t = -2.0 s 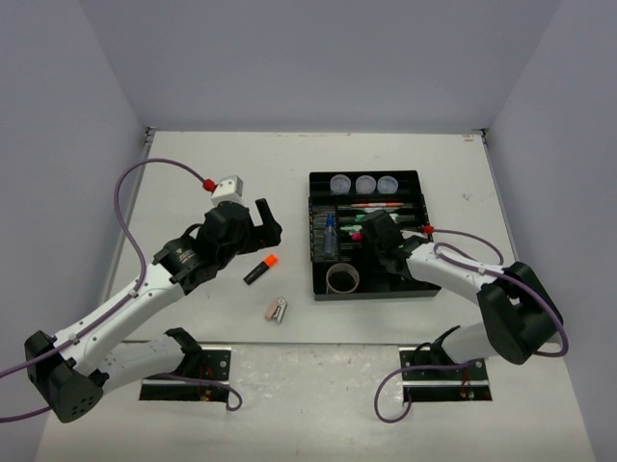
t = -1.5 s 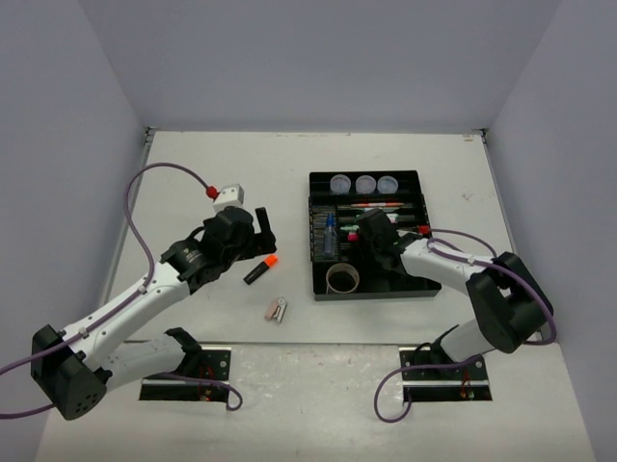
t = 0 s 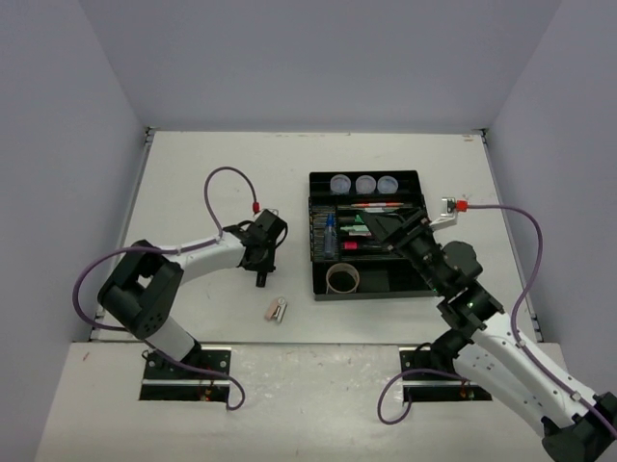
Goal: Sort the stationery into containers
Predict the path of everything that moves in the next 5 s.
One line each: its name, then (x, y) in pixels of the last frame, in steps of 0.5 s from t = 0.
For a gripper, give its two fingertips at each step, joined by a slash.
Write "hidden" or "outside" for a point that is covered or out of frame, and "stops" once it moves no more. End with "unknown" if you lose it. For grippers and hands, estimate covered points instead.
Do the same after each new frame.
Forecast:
orange-capped black highlighter: (263, 268) (289, 256) (307, 250) (311, 253) (324, 248) (342, 240) (358, 236) (361, 240) stops
robot's left gripper: (259, 267)/(267, 268) (290, 250)/(298, 252) (307, 245)/(314, 247) (311, 251)/(318, 254) (317, 256)/(324, 259) (295, 242)/(325, 253) (256, 239)/(291, 247) (255, 260)/(289, 268) (259, 275)/(291, 283) (267, 300)/(291, 310) (274, 304)/(284, 308)
robot's right gripper: (361, 213)/(371, 221) (303, 248)/(320, 254) (305, 242)/(314, 248) (327, 229)/(337, 235) (320, 239)/(327, 242) (340, 227)/(342, 229) (379, 230)/(379, 235) (379, 236)/(380, 240) (382, 211)/(384, 232) (389, 206)/(400, 223) (370, 224)/(388, 234)

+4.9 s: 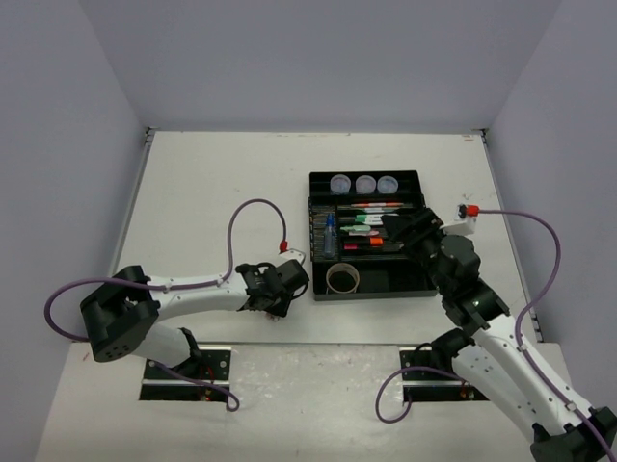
small pink stapler: (276, 309) (306, 299) (313, 298) (333, 271) (359, 255) (366, 250) (361, 250) (359, 252) stops
robot's left gripper: (272, 303)/(282, 307) (304, 294)/(312, 302) (314, 296)/(321, 304) (303, 280)/(327, 305) (261, 262)/(296, 274) (254, 263)/(290, 274) (250, 264)/(286, 274) (249, 264)/(285, 275) (248, 264)/(284, 275) (215, 246)/(252, 241) (153, 221)/(193, 205)
robot's right gripper: (383, 216)/(398, 229) (324, 281)/(338, 284) (313, 297)/(321, 297) (328, 273)/(333, 275) (369, 240)/(373, 247) (369, 244)/(371, 253) (367, 242)/(369, 251) (364, 250)/(366, 259) (362, 241)/(366, 261) (385, 197)/(407, 215) (464, 225)/(505, 234)

